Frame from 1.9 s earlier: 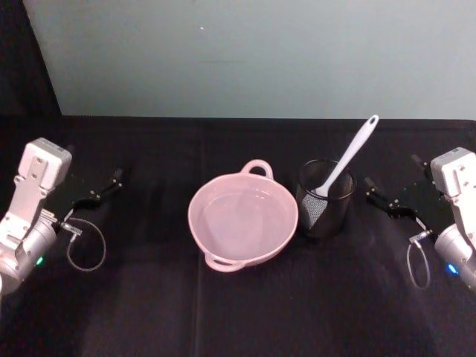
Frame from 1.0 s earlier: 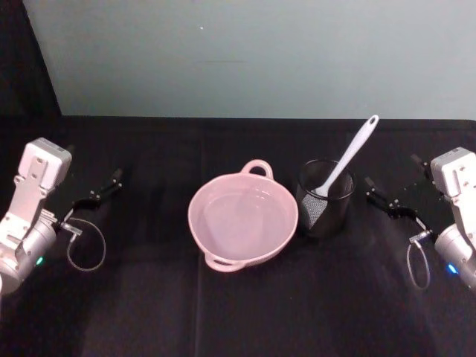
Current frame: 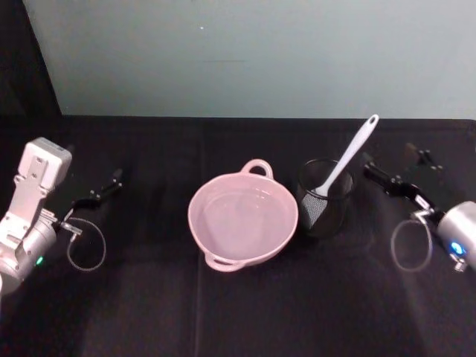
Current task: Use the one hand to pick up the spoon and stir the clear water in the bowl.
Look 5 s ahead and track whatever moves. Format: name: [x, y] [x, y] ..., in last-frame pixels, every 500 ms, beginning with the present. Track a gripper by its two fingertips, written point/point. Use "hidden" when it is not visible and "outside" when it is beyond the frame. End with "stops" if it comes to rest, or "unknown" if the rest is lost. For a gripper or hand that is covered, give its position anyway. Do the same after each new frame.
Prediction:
white silicone spoon: [337, 173] [337, 173] [337, 173] [337, 173] [340, 163] [336, 135] [332, 109] [332, 110] [305, 118] [269, 134] [234, 164]
robot's right gripper: [362, 159]/[403, 148] [344, 133]/[378, 135] [348, 126]/[370, 132] [352, 128]/[360, 131] [357, 118]/[361, 119] [340, 83]/[346, 81] [329, 55]/[335, 52] [330, 57]/[336, 54] [327, 59]/[333, 55] [252, 80]/[257, 77] [219, 123]/[224, 119]

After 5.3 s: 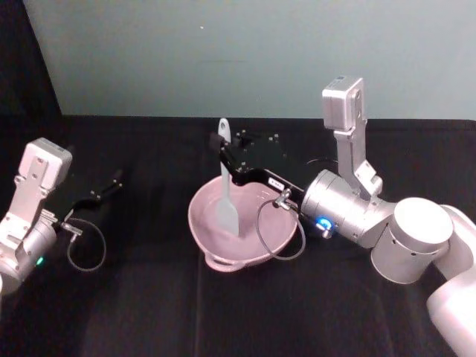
white silicone spoon: [226, 182] [236, 171] [246, 161] [257, 165] [243, 179] [230, 175] [227, 160] [247, 164] [254, 178] [248, 170] [241, 162]
robot's right gripper: [212, 139]/[217, 135] [202, 128]/[207, 124] [224, 112]/[229, 109] [249, 122]/[254, 118] [237, 140]/[242, 136] [203, 139]/[208, 136] [214, 120]/[219, 117] [243, 121]/[248, 118] [243, 138]/[248, 134] [208, 142]/[213, 138] [208, 126]/[213, 123]

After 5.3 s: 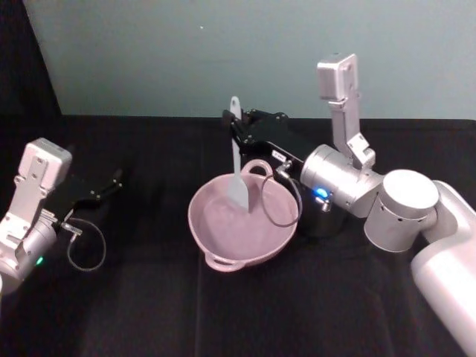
white silicone spoon: [237, 158] [241, 168] [240, 176] [217, 169] [227, 156] [243, 160] [257, 168] [231, 182] [210, 173] [240, 159] [257, 167]
robot's right gripper: [224, 117]/[229, 114] [248, 124]/[253, 121] [223, 140]/[228, 136] [191, 132]/[197, 128] [214, 114]/[219, 110] [239, 116]/[244, 113] [245, 125]/[251, 121] [218, 141]/[223, 137] [196, 132]/[201, 128] [227, 115]/[232, 112] [246, 124]/[252, 121]

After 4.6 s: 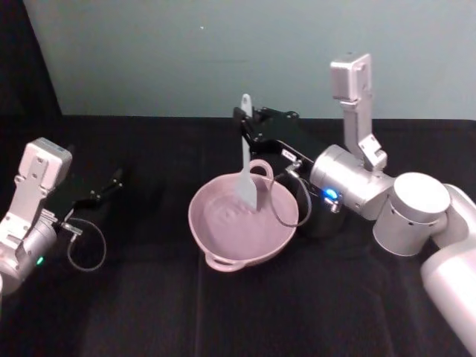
white silicone spoon: [246, 156] [252, 170] [228, 179] [212, 168] [236, 150] [230, 160] [225, 171] [219, 181] [238, 163] [252, 165] [238, 173]
robot's right gripper: [236, 114]/[241, 111] [244, 128]/[249, 125] [215, 139]/[220, 136] [196, 123]/[201, 119] [224, 106]/[229, 103] [246, 117]/[252, 114] [234, 143]/[239, 139] [206, 140]/[211, 136] [222, 120]/[227, 117] [245, 125]/[250, 122] [223, 135]/[228, 131]

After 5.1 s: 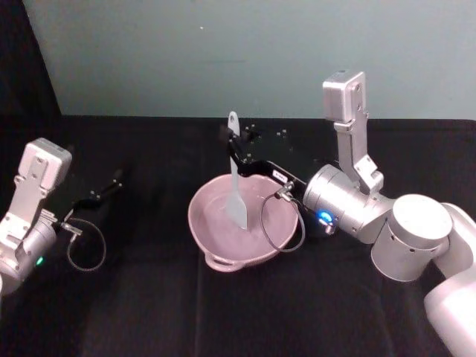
white silicone spoon: [235, 175] [251, 134] [294, 115] [328, 122] [333, 149] [332, 164] [334, 172] [341, 175] stops
robot's right gripper: [222, 133]/[228, 129] [243, 84]/[248, 80] [278, 56]/[284, 53] [332, 69]/[337, 67] [342, 103]/[347, 103] [342, 118]/[347, 118] [345, 126]/[349, 126] [344, 128]/[358, 129] [350, 151]/[379, 153] [378, 167]/[413, 170] [375, 171]/[419, 160]

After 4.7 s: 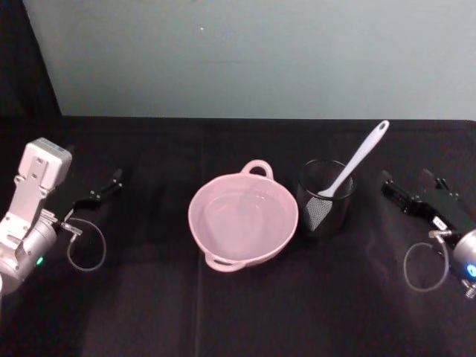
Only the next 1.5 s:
robot's right gripper: [381, 177]/[420, 174] [367, 168]/[411, 149] stops

